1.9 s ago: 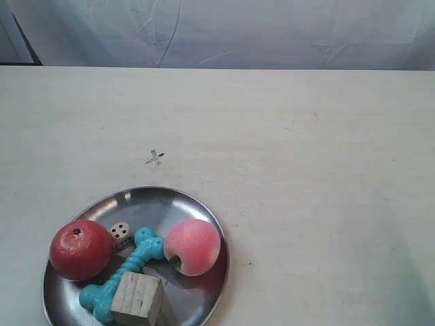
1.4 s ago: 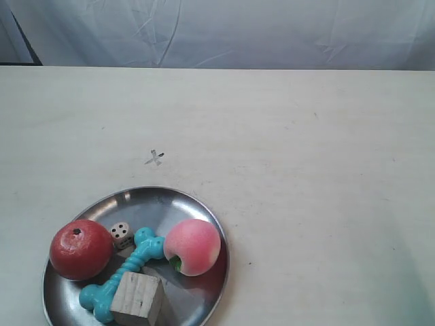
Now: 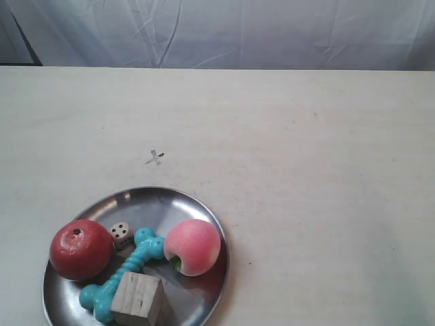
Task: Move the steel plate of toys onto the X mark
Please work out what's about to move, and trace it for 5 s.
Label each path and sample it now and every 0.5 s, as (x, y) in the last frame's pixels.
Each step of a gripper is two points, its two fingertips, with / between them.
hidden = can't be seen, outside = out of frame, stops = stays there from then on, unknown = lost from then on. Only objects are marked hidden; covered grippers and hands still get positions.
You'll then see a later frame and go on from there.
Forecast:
round steel plate: (136, 265) (136, 265) (136, 265) (136, 265) (136, 265) (136, 265) (136, 265) (136, 265) (136, 265) (135, 264) (129, 254)
red toy pomegranate: (81, 250) (81, 250) (81, 250) (81, 250) (81, 250) (81, 250) (81, 250) (81, 250) (82, 248) (82, 245) (78, 233)
pink toy peach: (192, 247) (192, 247) (192, 247) (192, 247) (192, 247) (192, 247) (192, 247) (192, 247) (192, 247) (191, 246) (183, 236)
teal toy bone: (123, 274) (123, 274) (123, 274) (123, 274) (123, 274) (123, 274) (123, 274) (123, 274) (123, 274) (122, 273) (117, 261)
wooden cube: (137, 301) (137, 301) (137, 301) (137, 301) (137, 301) (137, 301) (137, 301) (137, 301) (137, 301) (136, 300) (130, 288)
small wooden die: (122, 235) (122, 235) (122, 235) (122, 235) (122, 235) (122, 235) (122, 235) (122, 235) (123, 234) (122, 231) (118, 218)
robot's left gripper: outside outside outside (8, 224)/(9, 224) (37, 262)/(37, 262) (30, 256)/(33, 254) (17, 276)/(48, 264) (19, 301)/(51, 288) (35, 300)/(65, 286) (38, 301)/(68, 286) (47, 293)/(55, 289)
robot's right gripper: outside outside outside (333, 173)/(333, 174) (293, 210)/(293, 210) (263, 249)/(264, 250) (262, 243)/(277, 245) (262, 265)/(277, 269) (254, 274)/(269, 280) (211, 272)/(228, 274) (208, 270)/(214, 271)

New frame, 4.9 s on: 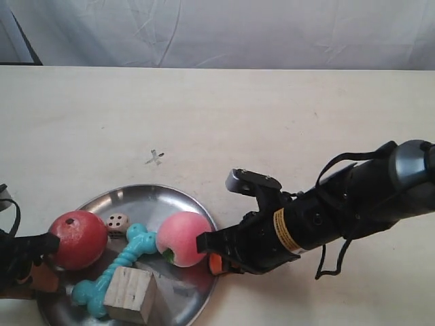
round steel plate: (129, 261) (131, 227) (135, 191) (152, 149) (152, 152) (152, 164) (156, 165) (154, 162) (156, 165) stops
red toy pomegranate: (77, 240) (81, 207) (90, 172) (114, 132) (114, 135) (114, 146) (116, 150) (113, 145) (109, 148) stops
pink toy peach: (184, 239) (180, 224) (178, 205) (183, 168) (184, 170) (185, 175) (179, 172) (174, 172) (171, 175) (176, 164) (193, 154)
teal toy bone: (116, 269) (119, 232) (124, 192) (142, 150) (142, 153) (141, 166) (139, 168) (134, 167) stops
wooden cube: (130, 295) (129, 261) (129, 223) (141, 176) (141, 177) (143, 187) (142, 189) (135, 190) (132, 189) (137, 190) (142, 188)
small wooden die: (118, 225) (121, 190) (128, 154) (148, 121) (148, 124) (147, 138) (146, 139) (143, 134) (139, 142) stops
robot's left gripper: (44, 294)/(61, 287) (53, 275)/(58, 273) (70, 202)/(73, 201) (98, 155)/(101, 154) (97, 159)/(101, 158) (93, 173)/(105, 170) (96, 182)/(112, 179) (87, 179)/(103, 176) (89, 177)/(105, 173) (88, 177)/(105, 174) (83, 181)/(99, 178)
robot's right gripper: (207, 268)/(215, 269) (208, 271)/(214, 272) (201, 204)/(205, 205) (204, 166)/(207, 167) (204, 168)/(207, 169) (201, 175)/(211, 178) (193, 182)/(207, 185) (190, 183)/(204, 186) (196, 179)/(209, 183) (207, 179)/(220, 182) (220, 168)/(232, 172)

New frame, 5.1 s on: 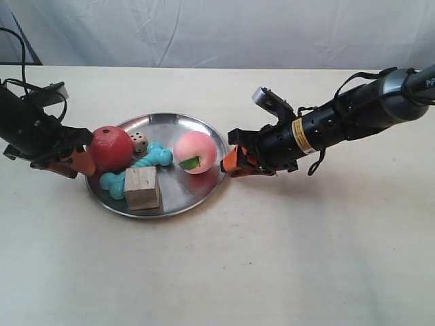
pink toy peach: (195, 152) (179, 165) stops
robot's left gripper: (81, 176)/(98, 173) (88, 127)/(88, 127) (40, 9)/(40, 9) outside outside outside outside outside outside outside outside
robot's right gripper: (221, 167)/(233, 172) (232, 140)/(232, 140) (262, 53)/(262, 53) outside outside outside outside outside outside outside outside

